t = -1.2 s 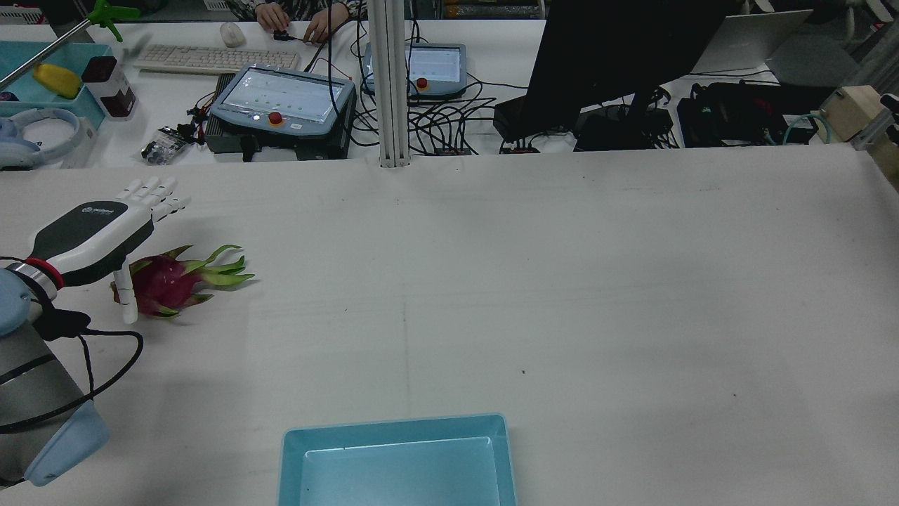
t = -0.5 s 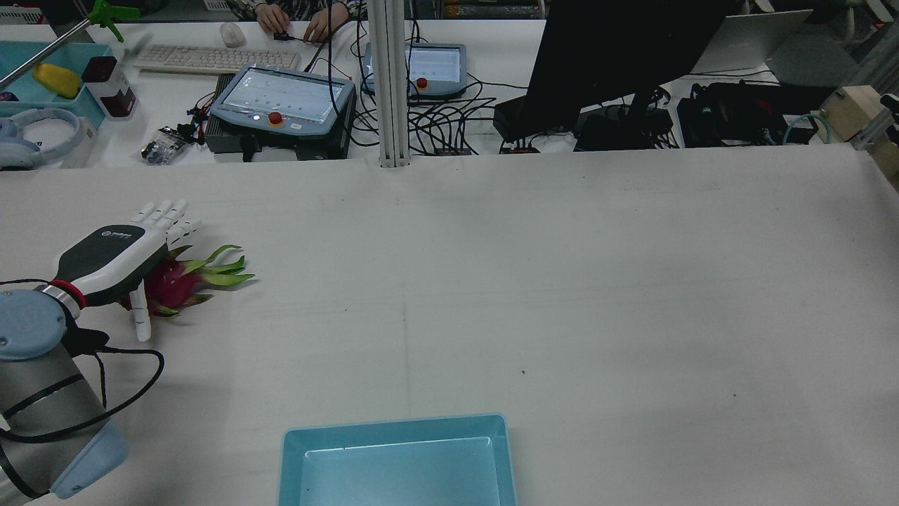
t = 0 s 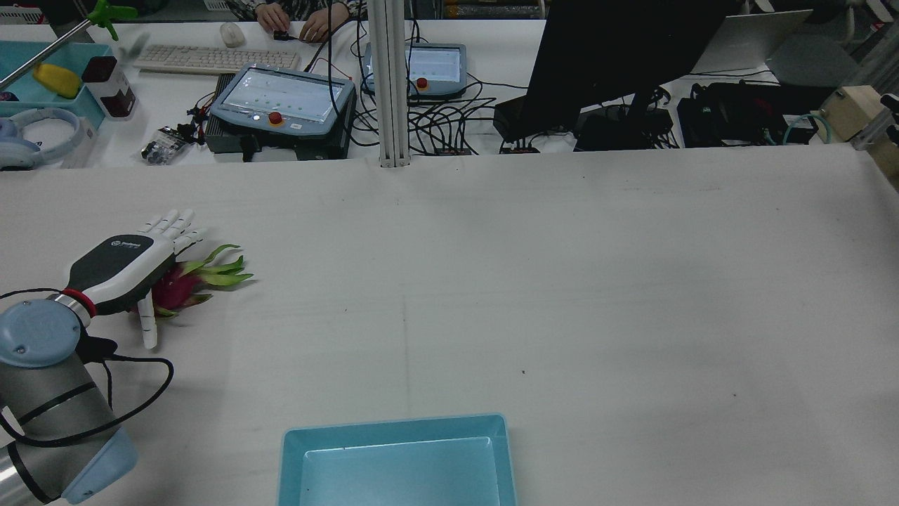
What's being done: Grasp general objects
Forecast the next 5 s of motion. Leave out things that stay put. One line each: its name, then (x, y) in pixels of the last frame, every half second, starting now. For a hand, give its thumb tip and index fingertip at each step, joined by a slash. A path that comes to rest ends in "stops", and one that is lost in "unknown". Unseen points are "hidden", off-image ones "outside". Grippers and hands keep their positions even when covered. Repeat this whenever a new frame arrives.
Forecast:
pink dragon fruit with green leaves: (174, 282) (177, 285) (182, 286) (194, 281) (245, 273) (404, 312) (517, 429) (516, 439) (499, 429) (482, 420) (414, 449)
five-fingered robot hand: (150, 346)/(205, 233) (153, 350)/(205, 255) (163, 351)/(197, 264) (175, 347)/(205, 262) (218, 342)/(257, 254) (357, 386)/(417, 290) outside outside outside (393, 464)/(500, 394) (319, 491)/(440, 425)

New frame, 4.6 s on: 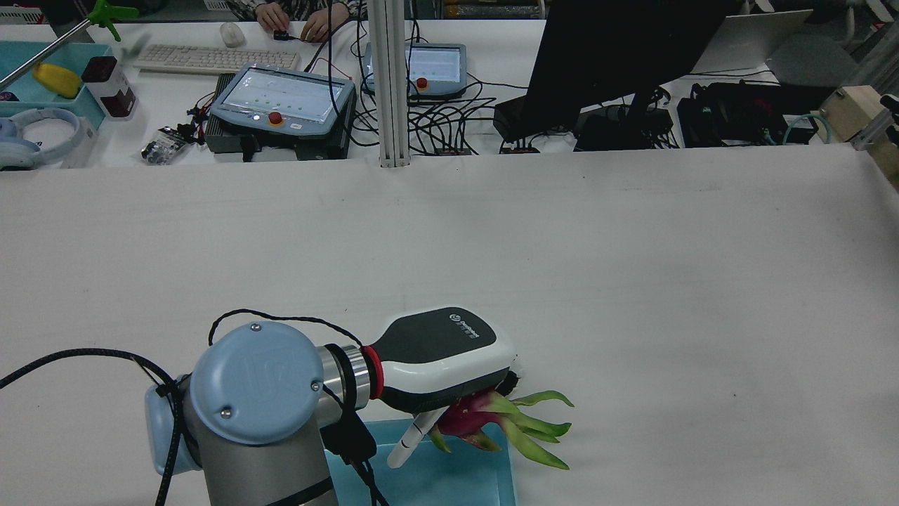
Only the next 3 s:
pink dragon fruit with green leaves: (480, 419) (407, 453) (382, 503) hidden hidden hidden (374, 502)
five-fingered robot hand: (393, 464)/(500, 394) (312, 493)/(434, 429) outside outside outside outside (302, 427)/(461, 302)

